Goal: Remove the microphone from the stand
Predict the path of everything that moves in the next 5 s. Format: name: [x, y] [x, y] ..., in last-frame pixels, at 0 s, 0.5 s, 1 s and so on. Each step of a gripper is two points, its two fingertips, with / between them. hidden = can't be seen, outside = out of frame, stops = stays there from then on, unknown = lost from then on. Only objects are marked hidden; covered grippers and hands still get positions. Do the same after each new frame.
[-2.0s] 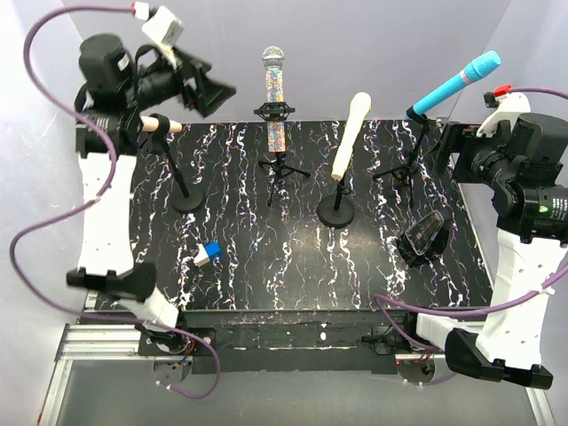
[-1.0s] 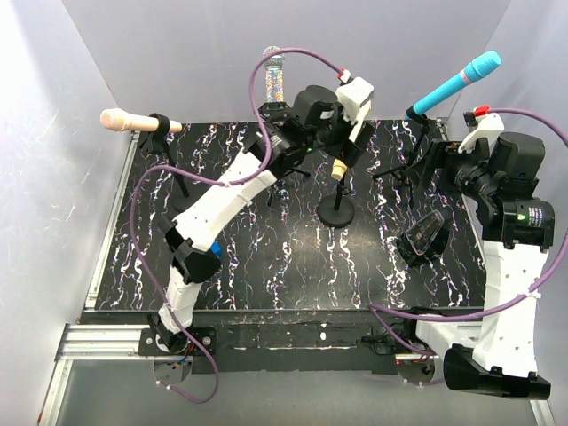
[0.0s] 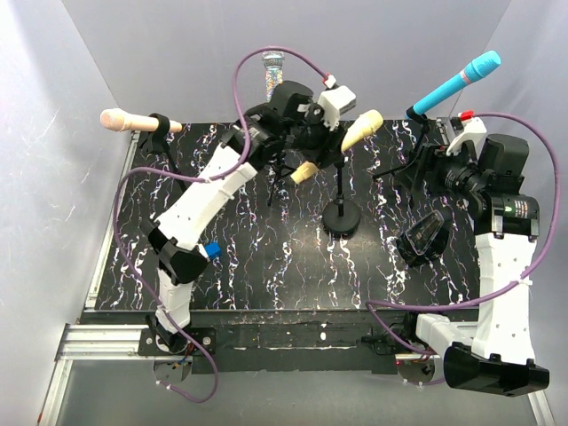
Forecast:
cream yellow microphone: [338, 146] [305, 173] [303, 177] [299, 180] [294, 180] [293, 180] [294, 178] [285, 172] [281, 172] [281, 172] [290, 147]
black round-base microphone stand: [340, 201] [283, 231] [300, 222] [293, 230] [290, 232] [290, 232] [291, 230] [290, 224] [289, 224] [290, 223] [300, 222]
robot's left gripper: [332, 147]/[342, 158] [303, 172]/[309, 185] [299, 175]/[304, 190] [303, 179]/[308, 194] [318, 152]/[328, 181] [318, 176]/[324, 190] [319, 174]/[325, 184] [306, 162]/[314, 170] [300, 162]/[309, 169] [301, 162]/[310, 169] [301, 129]/[309, 139]
robot's right gripper: [396, 174]/[420, 173] [369, 190]/[382, 184] [362, 196]/[373, 189] [362, 196]/[373, 189] [361, 203]/[372, 194] [355, 221]/[364, 210] [323, 227]/[333, 209] [289, 215]/[304, 195] [280, 214]/[291, 198] [282, 199]/[283, 198] [297, 195]/[297, 195]

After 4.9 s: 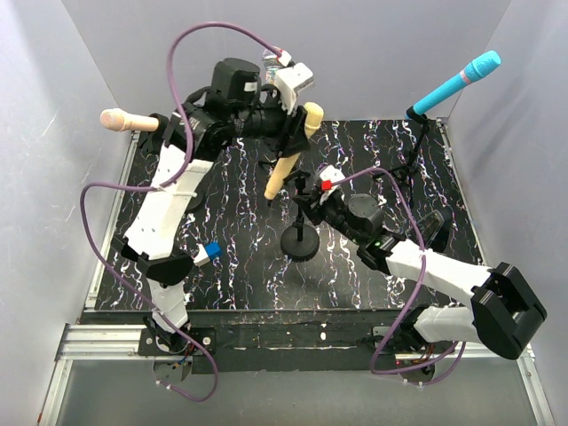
cream yellow microphone: [294, 150] [270, 128] hidden hidden hidden [177, 264] stops
robot's left gripper: [302, 136]/[311, 145] [283, 113]/[291, 128] [221, 177]/[229, 190] [170, 242]/[180, 251] [165, 244]/[176, 250] [170, 244]/[182, 251] [172, 239]/[192, 251] [196, 200]/[214, 225] [214, 180]/[229, 202] [249, 157]/[259, 184] [271, 166]/[269, 201]
robot's right gripper: [295, 195]/[296, 195] [295, 207]/[307, 197] [318, 225]/[337, 207] [339, 239]/[358, 221] [339, 240]/[358, 222] [339, 246]/[356, 226] [338, 247]/[354, 227] [322, 218]/[336, 196] [296, 195]/[308, 175] [290, 191]/[293, 185] [280, 203]/[279, 196]

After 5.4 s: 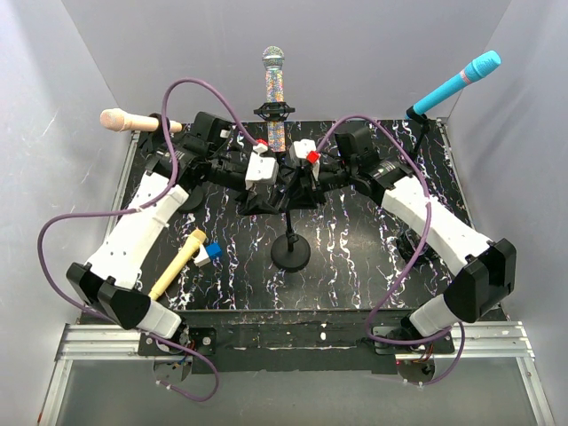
black round-base microphone stand: [289, 233] [289, 233] [291, 226] [292, 222] [292, 222] [292, 221] [287, 230] [284, 232] [284, 234] stops
robot's left gripper: [285, 184]/[280, 211] [285, 189]/[282, 207] [281, 177]/[285, 193] [274, 169]/[283, 182] [272, 169]/[282, 181] [270, 168]/[280, 180] [265, 170]/[277, 179] [264, 175]/[275, 185] [266, 181]/[276, 194] stops
robot's right gripper: [279, 206]/[278, 200] [280, 209]/[279, 191] [308, 213]/[314, 199] [306, 218]/[313, 216] [298, 214]/[303, 216] [297, 215]/[298, 216] [295, 222]/[295, 222] [298, 236]/[295, 216] [300, 227]/[306, 209] [293, 235]/[298, 233] [290, 234]/[292, 236]

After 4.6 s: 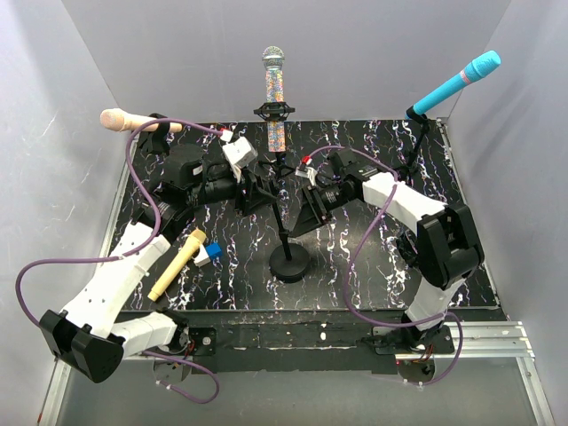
black round-base microphone stand: [283, 236] [283, 237] [283, 236] [281, 232] [279, 231] [278, 233] [278, 233] [279, 232] [282, 229] [284, 224] [286, 223]
robot's right gripper: [292, 234]/[296, 234] [289, 234]/[290, 235] [287, 234]/[287, 234] [286, 225]/[286, 225] [301, 214]/[306, 196] [294, 231]/[299, 230] [286, 230]/[289, 231] [282, 229]/[282, 229] [288, 221]/[289, 220] [294, 237]/[293, 222] [301, 210]/[309, 190]

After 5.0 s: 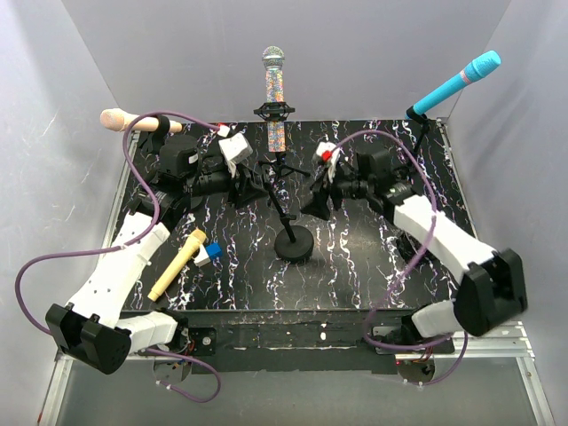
robot's right gripper: [300, 210]/[309, 190] [295, 222]/[300, 224] [290, 215]/[292, 217] [289, 216]/[290, 216] [292, 222]/[292, 222] [309, 239]/[311, 214] [309, 217]/[321, 208] [295, 215]/[299, 216] [292, 215]/[292, 215] [292, 220]/[292, 220] [301, 227]/[304, 203]

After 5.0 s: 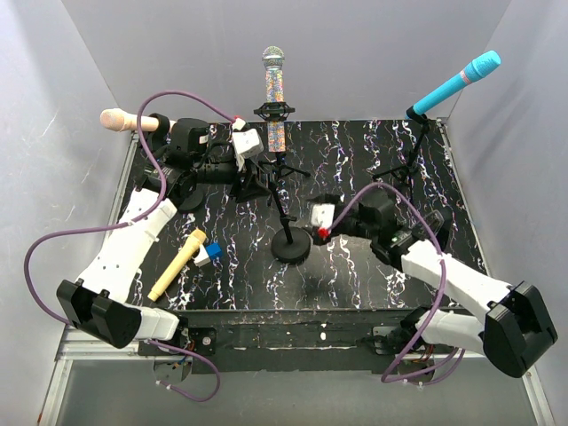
black round-base microphone stand: [285, 224] [283, 223] [281, 222] [277, 220] [277, 220] [278, 222] [279, 222] [278, 222] [268, 225] [245, 220] [230, 206]
robot's left gripper: [265, 176]/[270, 190] [264, 178]/[268, 193] [261, 179]/[266, 194] [260, 179]/[265, 194] [264, 174]/[272, 197] [264, 170]/[276, 202] [272, 191]/[283, 219] [280, 203]/[285, 222] [270, 206]/[273, 221] [239, 200]/[245, 213] [230, 171]/[240, 182]
robot's right gripper: [302, 225]/[306, 201] [296, 218]/[301, 212] [287, 220]/[291, 220] [287, 217]/[287, 217] [312, 215]/[314, 213] [322, 227]/[324, 223] [325, 235]/[328, 230] [327, 235]/[331, 230] [329, 237]/[333, 233] stops

